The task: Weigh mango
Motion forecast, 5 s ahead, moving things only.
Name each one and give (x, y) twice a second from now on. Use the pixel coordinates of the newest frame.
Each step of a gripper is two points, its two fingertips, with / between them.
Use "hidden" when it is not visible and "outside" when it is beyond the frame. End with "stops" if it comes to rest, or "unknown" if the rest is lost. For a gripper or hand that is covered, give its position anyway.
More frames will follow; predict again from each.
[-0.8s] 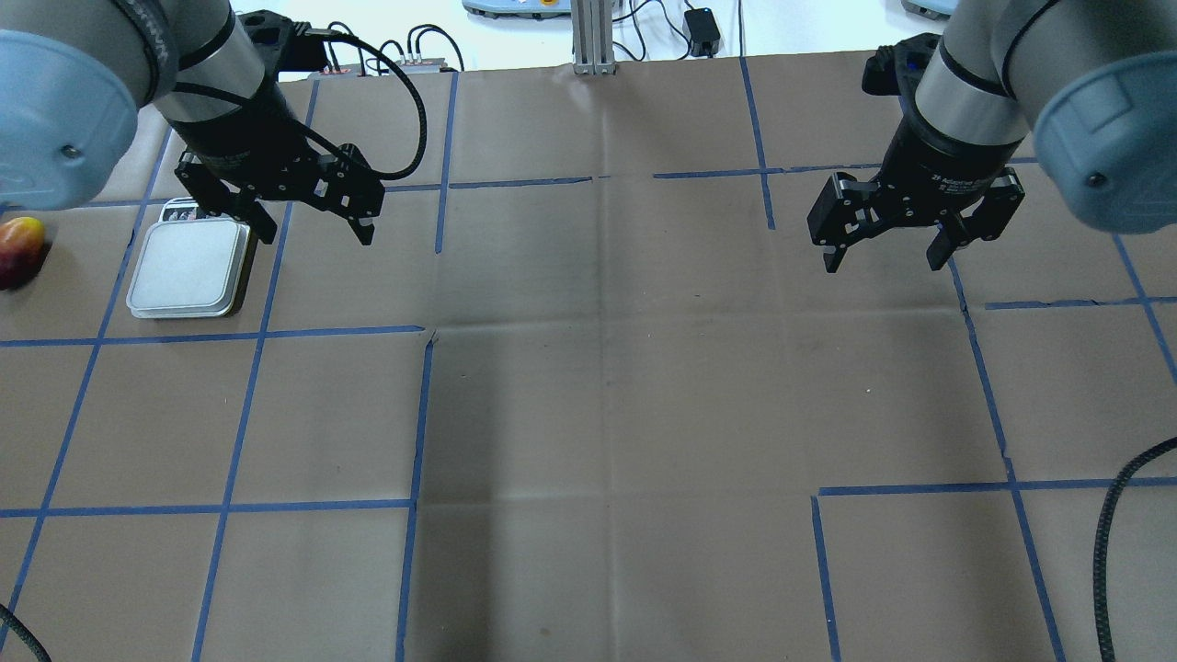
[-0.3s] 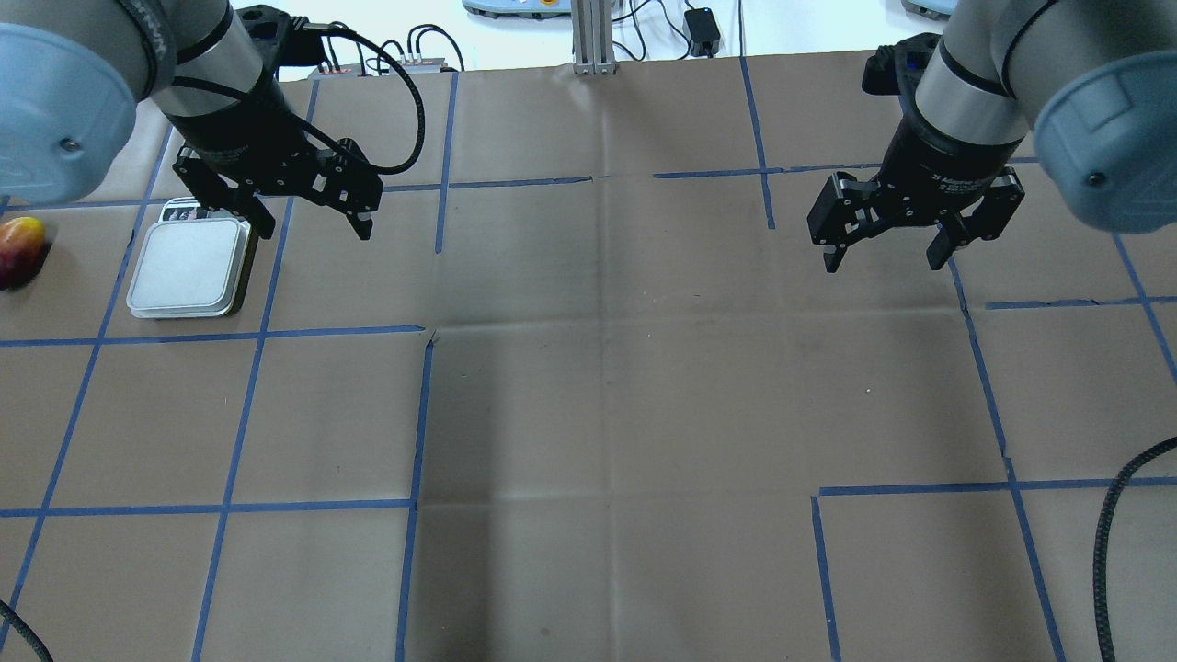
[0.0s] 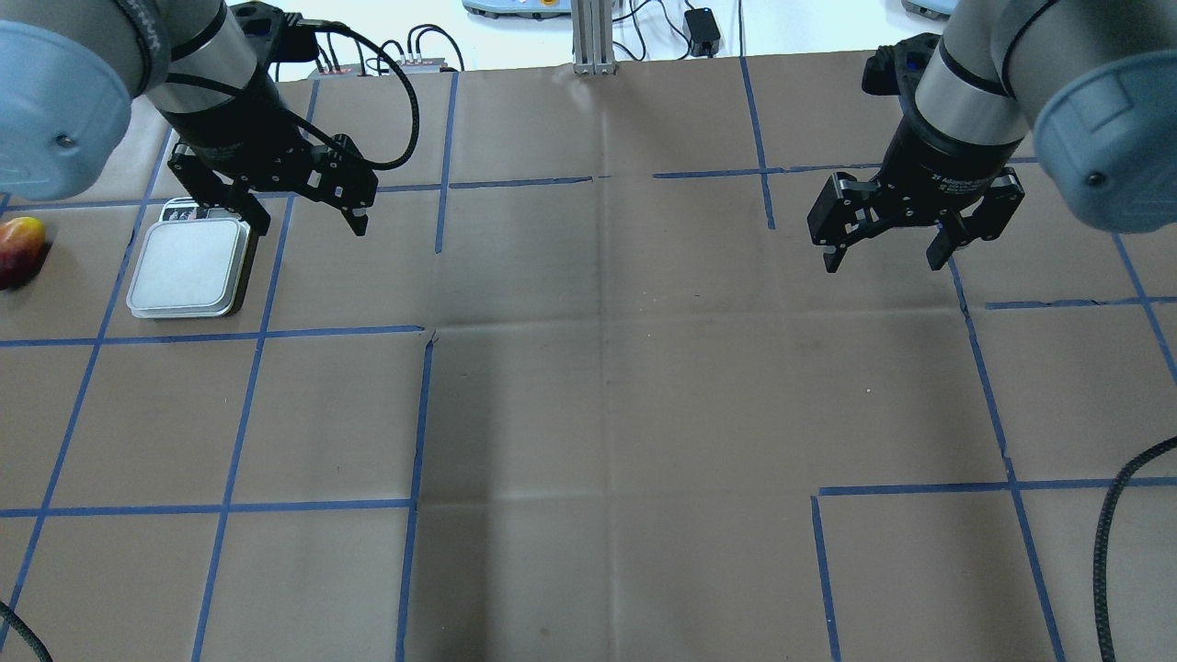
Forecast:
red and yellow mango: (18, 252) (18, 252) (18, 252) (18, 252) (18, 252) (18, 252) (18, 252) (20, 252) (7, 213) (69, 207) (138, 221)
robot's left gripper: (271, 229)/(359, 229) (161, 202)/(247, 195) outside/(43, 155) outside outside outside/(26, 224) (1, 247)/(52, 242) (12, 249)/(49, 245) outside/(20, 209) (50, 199)/(91, 192) (137, 221)/(179, 214)

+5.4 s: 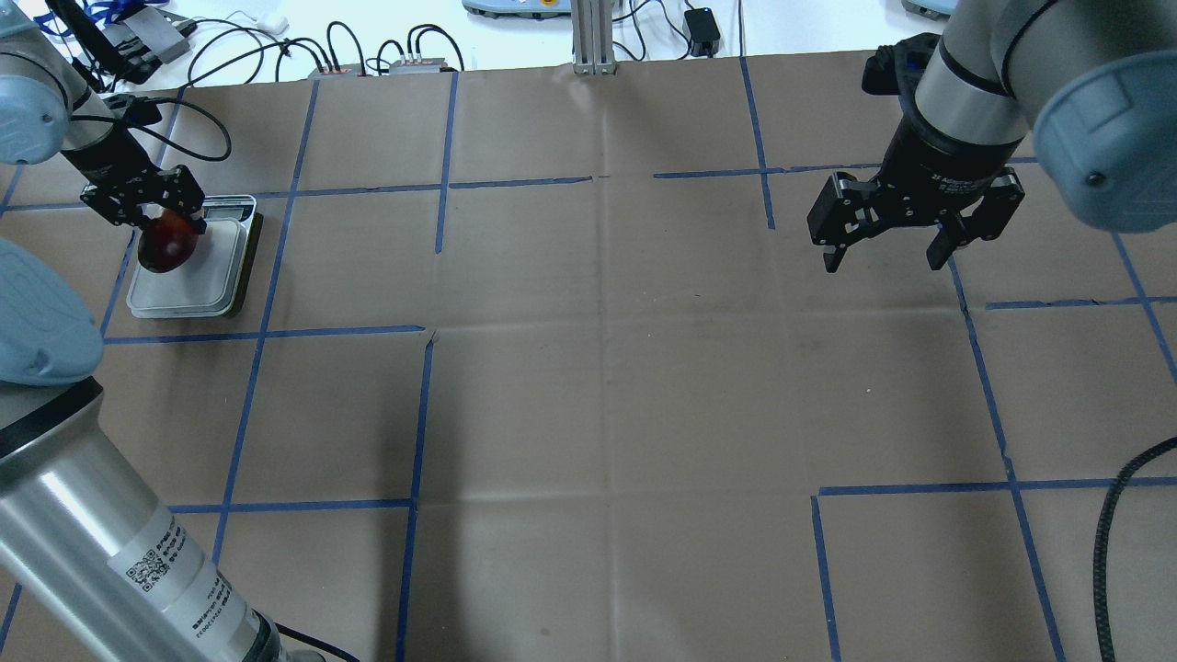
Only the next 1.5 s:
robot's left gripper: (161, 236)/(201, 229) (125, 209)/(186, 199) (117, 164)/(192, 151) (235, 171)/(316, 157)

